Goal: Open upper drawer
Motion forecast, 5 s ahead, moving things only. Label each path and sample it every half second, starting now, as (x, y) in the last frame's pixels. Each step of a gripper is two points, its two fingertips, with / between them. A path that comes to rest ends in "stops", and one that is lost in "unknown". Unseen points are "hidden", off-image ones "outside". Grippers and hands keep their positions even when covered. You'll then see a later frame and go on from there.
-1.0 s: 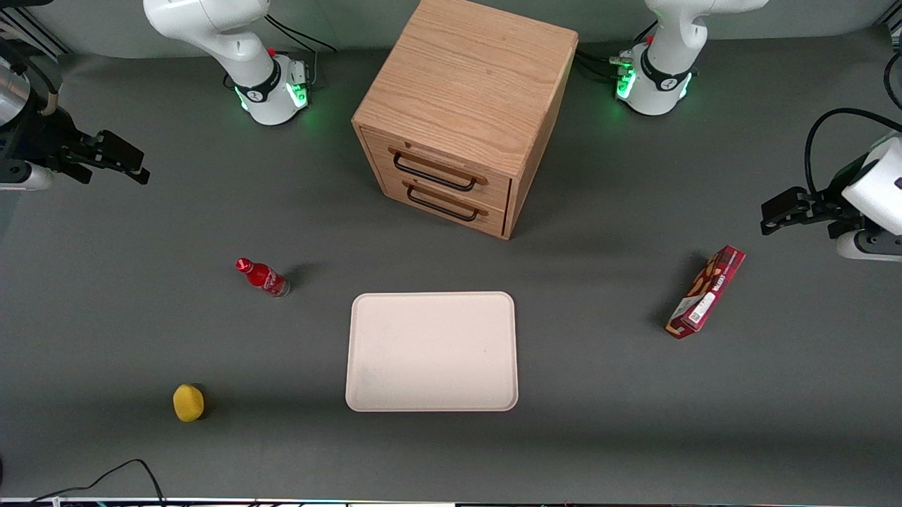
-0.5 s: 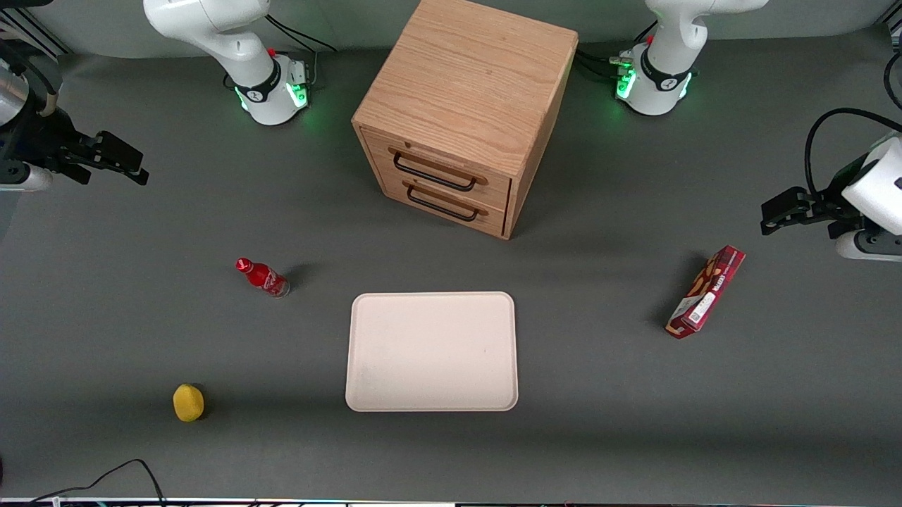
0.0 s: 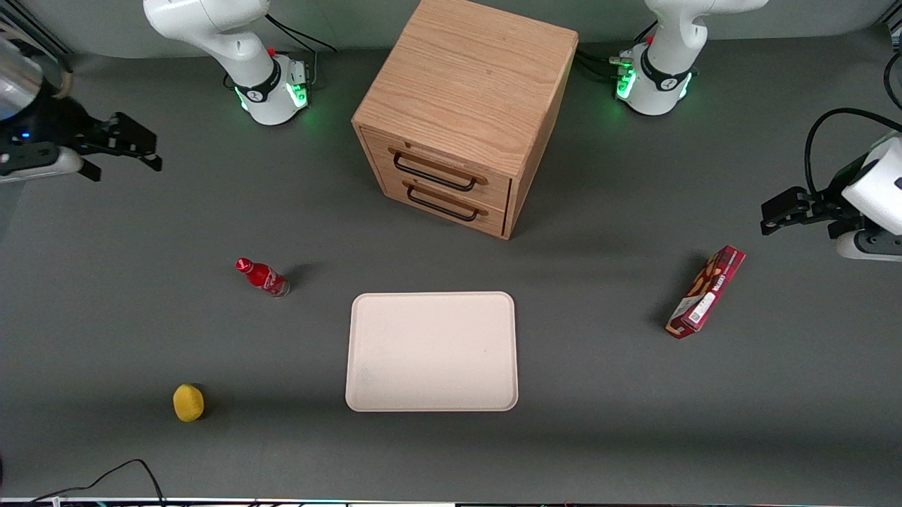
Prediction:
upper wooden drawer with black handle: (459, 108) (459, 108) (459, 108) (459, 108) (459, 108) (459, 108) (459, 108) (449, 133) (434, 166) (422, 194) (412, 214)
gripper: (102, 176)/(158, 167) (202, 182)/(245, 145) (310, 198)/(340, 156) (383, 217)/(406, 176) (406, 220)/(428, 180) (417, 215)/(438, 177) (419, 217)/(441, 179) (410, 245)/(434, 209) (388, 279)/(414, 244) (362, 301)/(388, 266) (337, 326)/(365, 289)

